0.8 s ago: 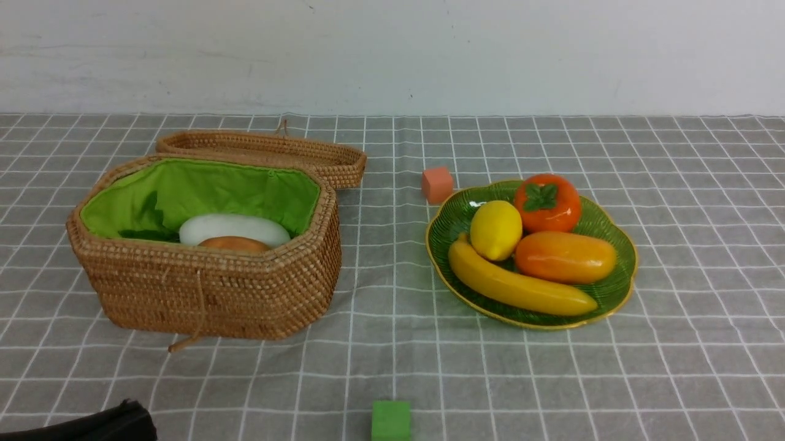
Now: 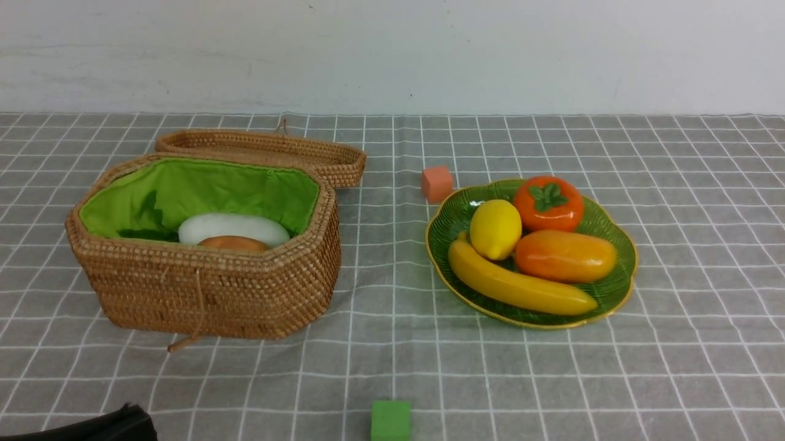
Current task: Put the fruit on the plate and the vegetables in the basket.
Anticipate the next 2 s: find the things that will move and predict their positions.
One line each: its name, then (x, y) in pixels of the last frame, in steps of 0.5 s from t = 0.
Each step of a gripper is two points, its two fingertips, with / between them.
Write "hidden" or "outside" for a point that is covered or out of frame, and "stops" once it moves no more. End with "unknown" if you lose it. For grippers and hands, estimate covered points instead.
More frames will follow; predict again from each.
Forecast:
robot's left gripper: (149, 428)/(149, 428) (151, 434)/(151, 435) (27, 372)/(27, 372) outside outside

